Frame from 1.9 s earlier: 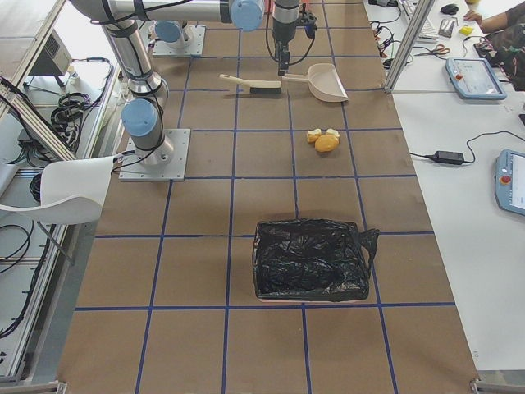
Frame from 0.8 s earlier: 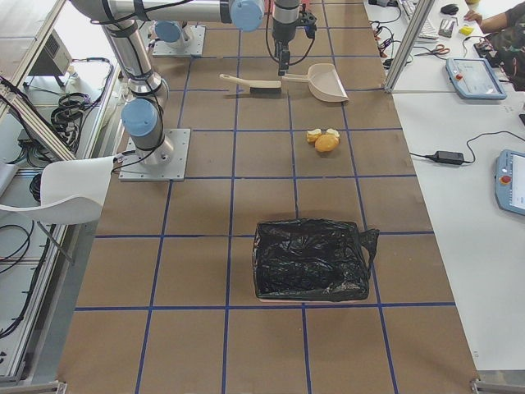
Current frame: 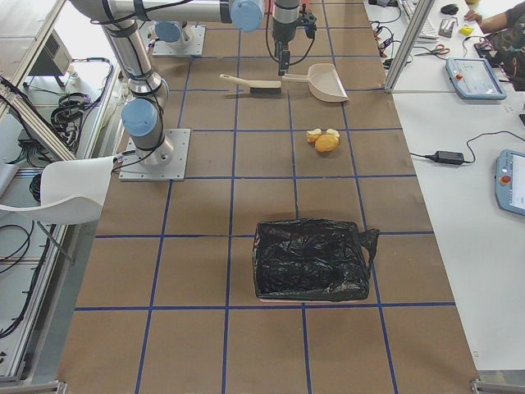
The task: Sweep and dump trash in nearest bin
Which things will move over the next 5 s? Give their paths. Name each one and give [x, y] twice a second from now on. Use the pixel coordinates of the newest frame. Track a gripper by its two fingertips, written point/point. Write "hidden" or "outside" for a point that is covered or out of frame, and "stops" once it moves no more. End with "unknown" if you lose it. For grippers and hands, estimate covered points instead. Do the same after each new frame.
beige hand brush with black bristles: [254, 85] [254, 85] [254, 85] [254, 85] [254, 85] [254, 85] [254, 86] [254, 87] [254, 88] [253, 82] [253, 66]
robot's left gripper: outside outside outside outside [253, 8]/[251, 19] [241, 46]/[237, 58] [239, 71]/[234, 84] [236, 76]/[231, 88] [235, 80]/[233, 85] [236, 78]/[234, 81] [232, 62]/[231, 65]

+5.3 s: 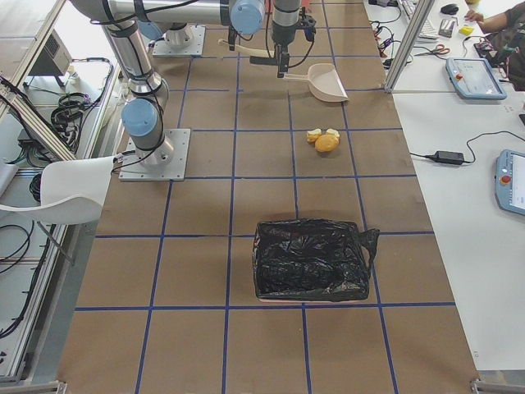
beige dustpan: [323, 82] [323, 82] [323, 82] [323, 82] [323, 82] [323, 82] [323, 82] [323, 81] [323, 83] [322, 86] [319, 123]
robot's left gripper: [234, 48]/[233, 50] [263, 3]/[263, 5] outside outside outside outside outside outside outside outside [274, 7]/[275, 9]
robot's right gripper: [277, 60]/[280, 77] [289, 58]/[293, 75] [304, 51]/[308, 66] [306, 60]/[310, 73] [303, 69]/[308, 82] [297, 70]/[301, 84] [296, 73]/[299, 83] [297, 77]/[298, 81] [298, 72]/[300, 77] [292, 81]/[295, 87] [286, 121]/[293, 127]

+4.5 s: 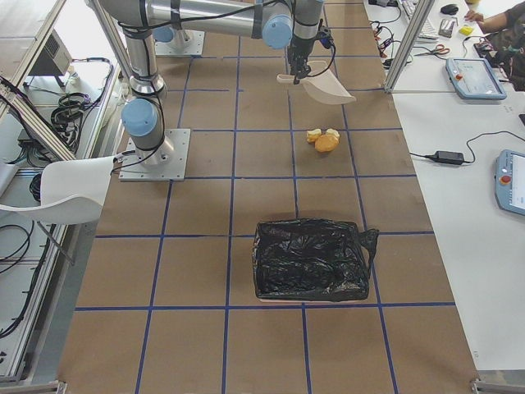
beige hand brush with black bristles: hidden hidden [309, 43] hidden hidden hidden hidden hidden hidden hidden [285, 105]
beige dustpan: [322, 84] [319, 121] [316, 154] [319, 157] [322, 159] [323, 161] [323, 161] [323, 161] [324, 161] [325, 160] [328, 158]
round orange bread roll: [326, 144] [326, 144] [326, 144] hidden hidden hidden hidden hidden hidden [329, 163] [330, 161]
pale yellow bread chunk: [313, 135] hidden hidden hidden hidden hidden hidden hidden hidden [305, 153] [309, 149]
bread chunk with orange crust: [332, 135] [332, 135] [332, 135] hidden hidden hidden hidden hidden hidden [339, 154] [343, 150]
robot's left gripper: outside [274, 5]/[274, 7] [287, 42]/[287, 45] [299, 78]/[299, 81] [296, 104]/[297, 107] [294, 115]/[295, 118] [293, 118]/[294, 121] [289, 130]/[289, 133] [287, 132]/[286, 135] [284, 128]/[282, 131] [268, 97]/[266, 100]
robot's right gripper: [292, 79]/[296, 84] [286, 117]/[292, 123] [295, 172]/[302, 177] [303, 190]/[310, 194] [306, 182]/[313, 186] [306, 181]/[313, 185] [306, 181]/[313, 185] [306, 182]/[314, 185] [307, 182]/[314, 185] [308, 181]/[315, 185] [310, 179]/[318, 182]

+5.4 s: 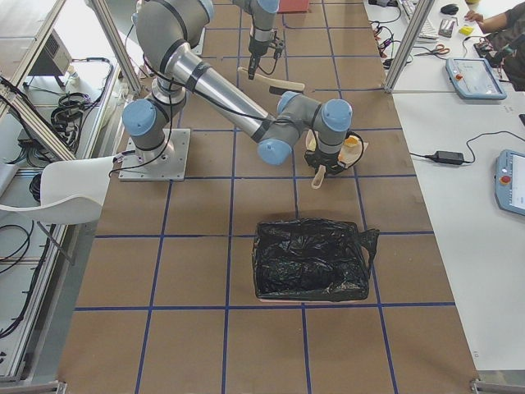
beige hand brush with black bristles: [275, 84] [263, 78] [261, 78] [260, 79] [259, 80] stops
beige dustpan: [334, 153] [339, 160] [307, 183] [271, 208] [250, 225] [245, 234] [243, 241] [244, 245] [243, 248] [241, 248] [239, 248]
round orange bread roll: hidden [331, 158] [297, 183] [259, 209] [239, 226] [235, 235] [235, 240] [237, 244] [238, 246] stops
pale yellow bread chunk: [314, 144] hidden hidden hidden [242, 202] [240, 210] [241, 216] [244, 220] [244, 223] [240, 223] [236, 224]
bread chunk with orange crust: [351, 143] [353, 147] [321, 178] [286, 211] [265, 233] [260, 244] [258, 251] [259, 255] stops
robot's left gripper: [253, 75]/[252, 78] [242, 73]/[242, 76] [237, 75]/[237, 78] [237, 75]/[237, 77] [240, 75]/[240, 78] [240, 78]/[240, 81] [241, 78]/[240, 82] [241, 73]/[241, 83] [251, 60]/[250, 71] [268, 22]/[266, 33] outside/[279, 6]
robot's right gripper: [318, 173]/[325, 176] [309, 178]/[317, 182] [268, 196]/[275, 203] [212, 225]/[216, 235] [191, 229]/[193, 240] [187, 232]/[188, 244] [191, 239]/[191, 250] [198, 238]/[198, 249] [192, 240]/[192, 251] [189, 240]/[189, 251] [191, 233]/[191, 245]

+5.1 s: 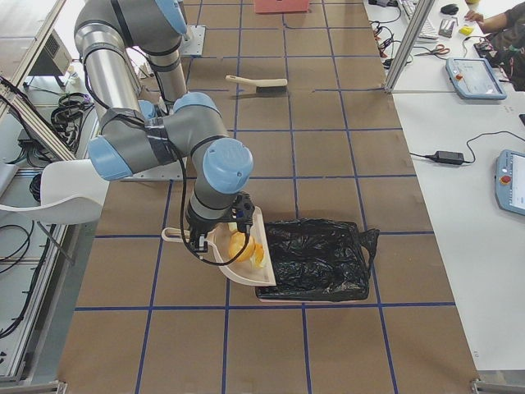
beige dustpan: [238, 248] [242, 252] [246, 256] [246, 257] [247, 258] [248, 260] [243, 258] [236, 256] [258, 227] [281, 197] [304, 168]
round orange bread roll: [241, 246] [246, 248] [249, 250] [250, 251] [250, 252] [249, 253] [259, 250] [270, 246] [280, 245] [290, 244] [300, 242]
pale yellow bread chunk: [235, 224] [240, 226] [257, 232] [294, 243] [314, 247] [316, 243] stops
bread chunk with orange crust: [258, 256] [262, 259] [265, 261] [266, 262] [266, 263] [266, 264] [273, 266] [281, 268] [292, 269] [304, 270] [315, 272]
robot's right gripper: [191, 234]/[191, 246] [193, 241]/[193, 253] [200, 235]/[200, 247] [201, 235]/[202, 247] [204, 242]/[205, 254] [202, 243]/[204, 255] [196, 244]/[198, 256] [190, 240]/[192, 252] [198, 236]/[200, 248] [233, 203]/[237, 214] [267, 160]/[270, 169]

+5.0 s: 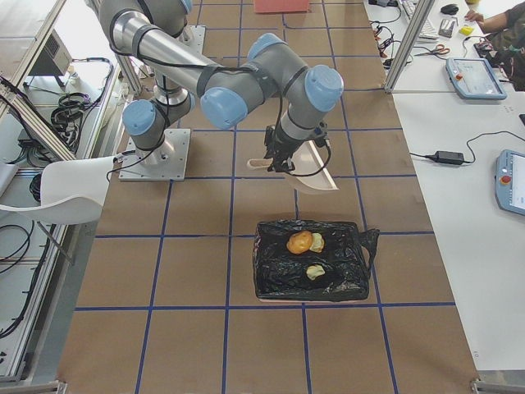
beige dustpan: [304, 167] [323, 131] [336, 103] [338, 92] [340, 80] [337, 80] [333, 83] stops
robot's right gripper: [267, 160]/[271, 169] [287, 118]/[291, 126] [311, 97]/[314, 104] [322, 74]/[323, 80] [317, 66]/[317, 71] [310, 71]/[310, 76] [307, 74]/[307, 79] [305, 76]/[306, 81] [307, 71]/[308, 82] [317, 64]/[319, 80] [303, 49]/[304, 65]

